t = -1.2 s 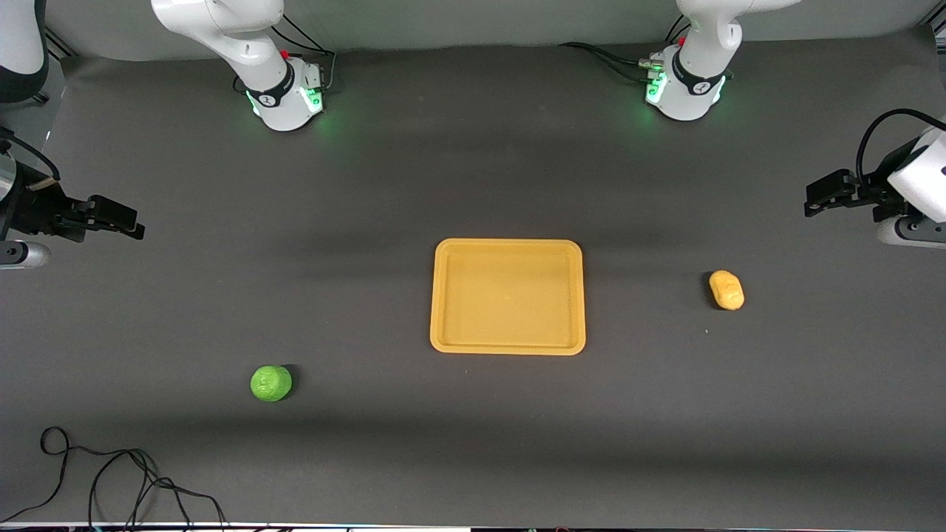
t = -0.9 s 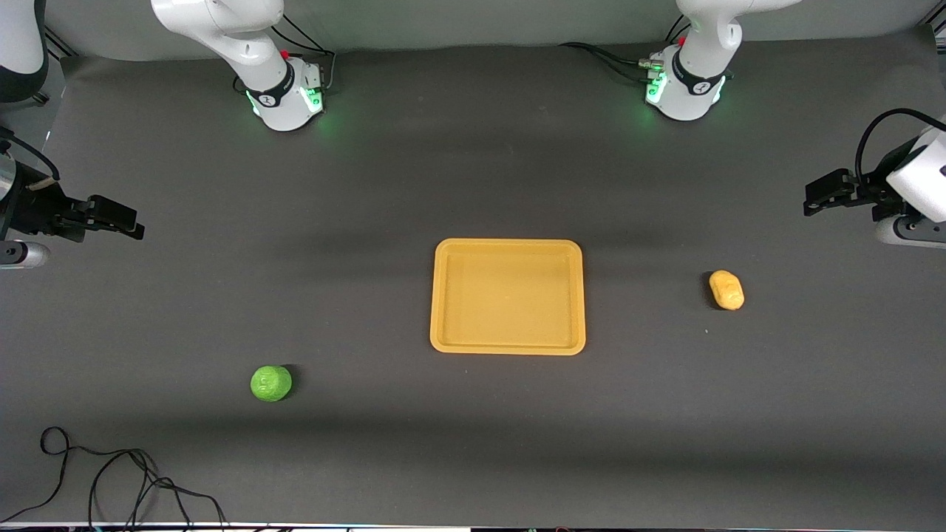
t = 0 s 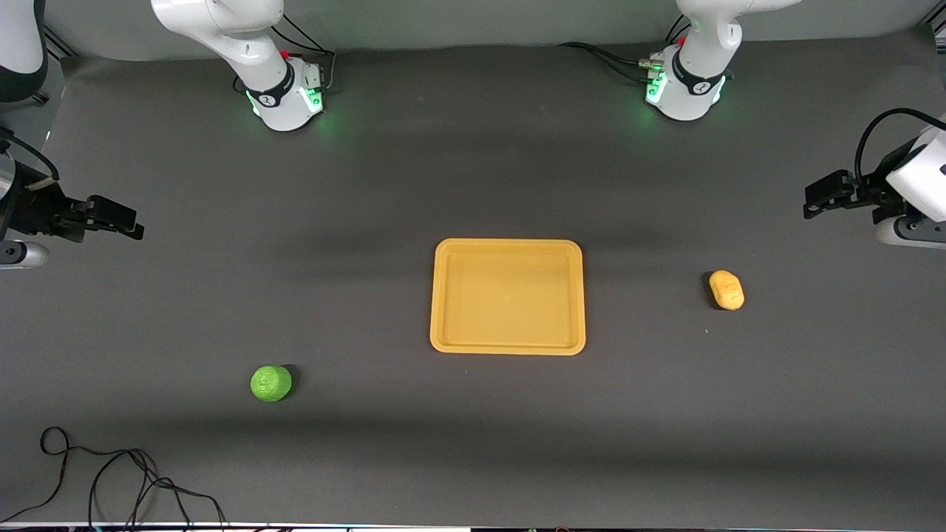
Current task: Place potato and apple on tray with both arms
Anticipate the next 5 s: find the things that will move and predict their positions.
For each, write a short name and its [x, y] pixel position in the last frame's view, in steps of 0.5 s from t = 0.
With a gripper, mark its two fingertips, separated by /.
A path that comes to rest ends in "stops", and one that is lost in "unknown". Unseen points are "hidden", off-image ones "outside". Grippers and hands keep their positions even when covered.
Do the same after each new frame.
yellow potato: [726, 290] [726, 290] [726, 290] [726, 294] [727, 298] hidden hidden hidden hidden [562, 294] [562, 294]
green apple: [270, 383] [270, 383] [270, 383] [270, 383] [270, 383] [270, 383] [270, 383] [256, 378] [241, 373] [235, 348] [345, 294]
robot's left gripper: [809, 213]/[873, 218] [783, 241]/[841, 245] [744, 277]/[792, 281] [712, 286]/[751, 289] [719, 287]/[745, 289] [644, 300]/[672, 300] [544, 280]/[570, 279] [548, 284]/[573, 284] [545, 288]/[581, 287] [610, 296]/[656, 289] [714, 272]/[767, 267]
robot's right gripper: [85, 237]/[140, 234] [87, 238]/[141, 235] [89, 240]/[143, 238] [111, 256]/[166, 251] [131, 321]/[187, 314] [169, 354]/[219, 349] [224, 391]/[267, 387] [249, 389]/[288, 385] [251, 390]/[282, 387] [196, 348]/[233, 343] [251, 271]/[291, 267]

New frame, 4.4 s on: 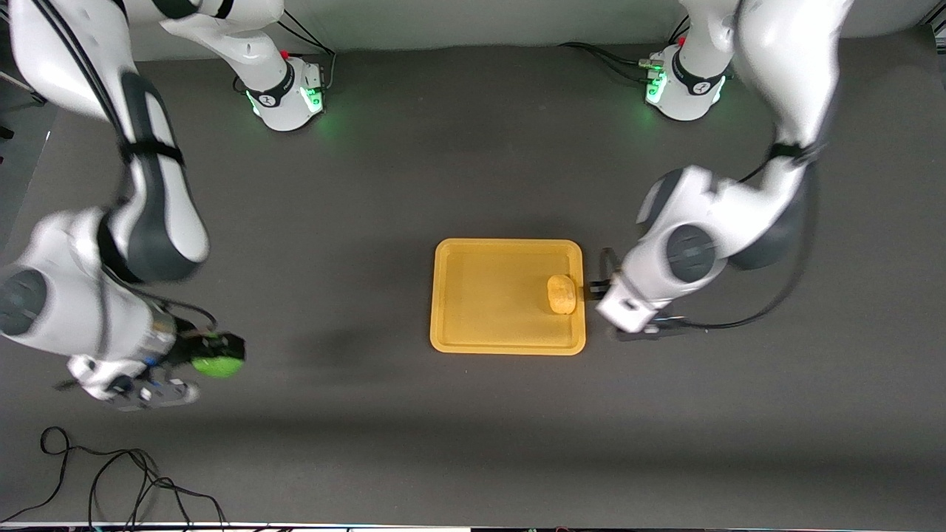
green apple: [217, 356] [328, 302] [438, 248] [494, 253] [500, 291] stops
robot's left gripper: [591, 295]/[635, 290] [705, 277]/[757, 270] [742, 245]/[799, 244] [790, 256]/[851, 253] [810, 221]/[872, 226] [815, 217]/[878, 223] [813, 223]/[874, 231] [821, 225]/[882, 233] [824, 233]/[885, 239] [812, 232]/[872, 239] [804, 229]/[864, 237]
robot's right gripper: [207, 361]/[242, 357] [222, 282]/[262, 277] [417, 222]/[454, 225] [487, 261]/[519, 267] [482, 294]/[511, 299] [481, 297]/[518, 303] [447, 261]/[495, 274] [323, 228]/[378, 239] [143, 236]/[202, 238] [66, 243]/[122, 243] [64, 238]/[121, 237]

